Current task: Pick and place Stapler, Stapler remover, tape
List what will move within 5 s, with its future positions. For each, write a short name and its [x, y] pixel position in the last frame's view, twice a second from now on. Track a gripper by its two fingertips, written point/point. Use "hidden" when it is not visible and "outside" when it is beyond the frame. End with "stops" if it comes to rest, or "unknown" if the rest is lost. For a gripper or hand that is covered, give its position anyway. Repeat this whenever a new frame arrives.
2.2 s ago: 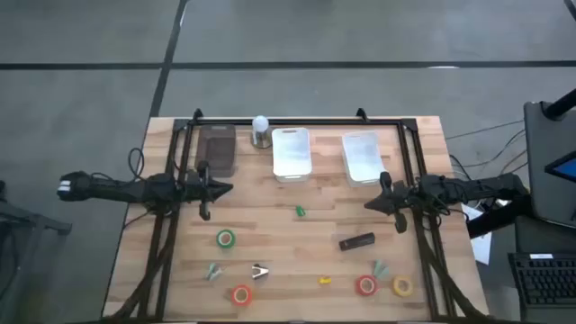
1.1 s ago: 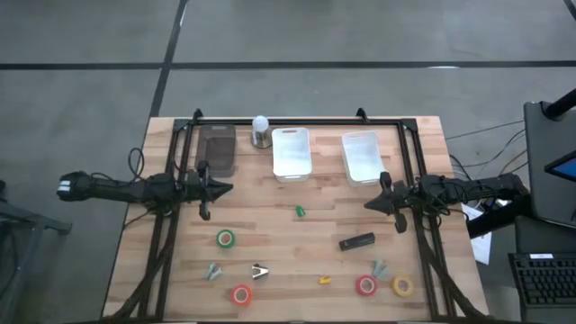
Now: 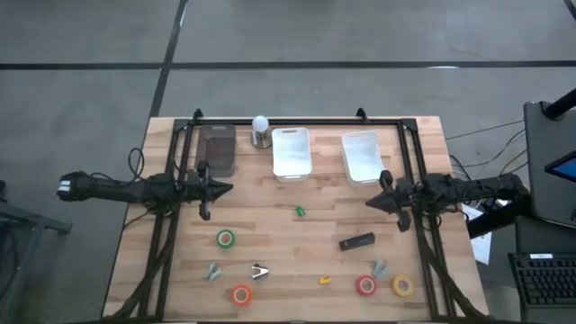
black stapler: [357, 241] [357, 241] [357, 241] [357, 241] [357, 241] [357, 241] [357, 241] [353, 237] [348, 232] hidden hidden
robot's right gripper: [366, 204]/[366, 204] [368, 207]/[367, 206] [347, 240]/[342, 229] [358, 249]/[356, 235] [361, 249]/[359, 236] [359, 247]/[358, 236] [359, 245]/[358, 238] [357, 245]/[357, 238] [350, 243]/[350, 235] [348, 218]/[350, 210] [357, 180]/[361, 174]

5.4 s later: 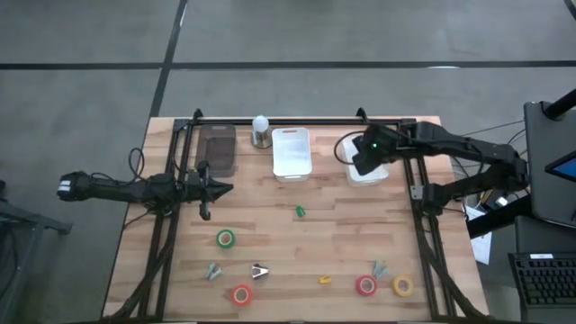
robot's right gripper: [365, 156]/[372, 152] [365, 155]/[371, 153] [367, 155]/[373, 153] [366, 156]/[372, 154] [366, 157]/[372, 156] [365, 159]/[372, 157] [365, 163]/[372, 161] [363, 160]/[370, 158] [361, 156]/[368, 153] [359, 155]/[366, 151] [352, 151]/[358, 147]

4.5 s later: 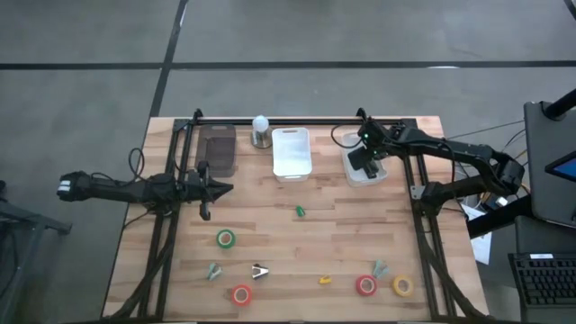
robot's right gripper: [359, 155]/[366, 151] [352, 151]/[358, 147] [325, 175]/[328, 170] [306, 200]/[311, 192] [299, 205]/[307, 195] [296, 212]/[305, 201] [297, 214]/[305, 205] [297, 215]/[302, 208] [298, 213]/[300, 210] [297, 206]/[299, 203] [327, 177]/[330, 174]

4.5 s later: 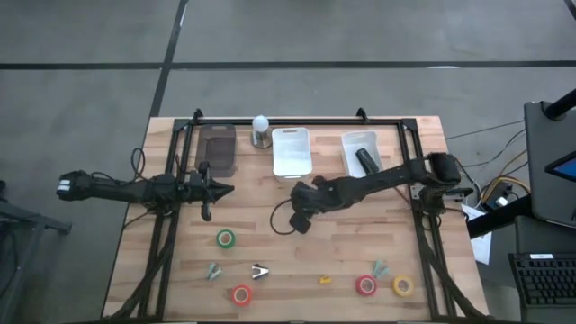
robot's right gripper: [297, 206]/[299, 203] [327, 177]/[330, 174] [349, 163]/[353, 161] [352, 157]/[355, 155] [352, 156]/[355, 154] [352, 157]/[357, 155] [347, 158]/[355, 153] [335, 169]/[340, 162] [328, 196]/[330, 189] [325, 255]/[322, 245] [323, 284]/[319, 268]

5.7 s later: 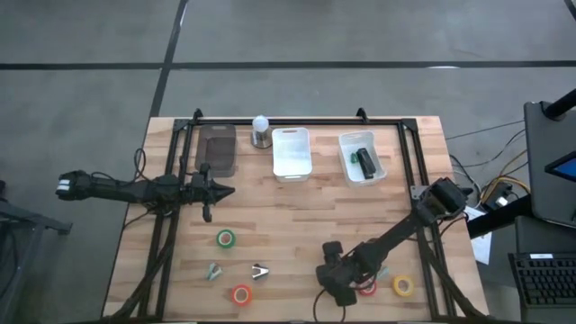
robot's right gripper: [327, 283]/[324, 269] [325, 279]/[323, 271] [322, 275]/[321, 270] [320, 259]/[320, 254] [325, 220]/[325, 216] [344, 167]/[347, 164] [358, 159]/[361, 157] [357, 167]/[360, 165] [355, 172]/[360, 169] [354, 171]/[362, 166] [348, 170]/[356, 162]

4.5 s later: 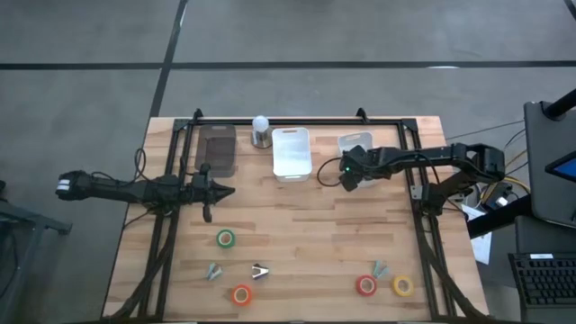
robot's right gripper: [354, 171]/[362, 166] [348, 170]/[356, 162] [349, 215]/[350, 205] [359, 264]/[358, 252] [364, 281]/[361, 269] [368, 282]/[366, 271] [366, 280]/[364, 272] [364, 278]/[364, 274] [357, 268]/[356, 266] [348, 261]/[348, 259] [342, 257]/[342, 255]

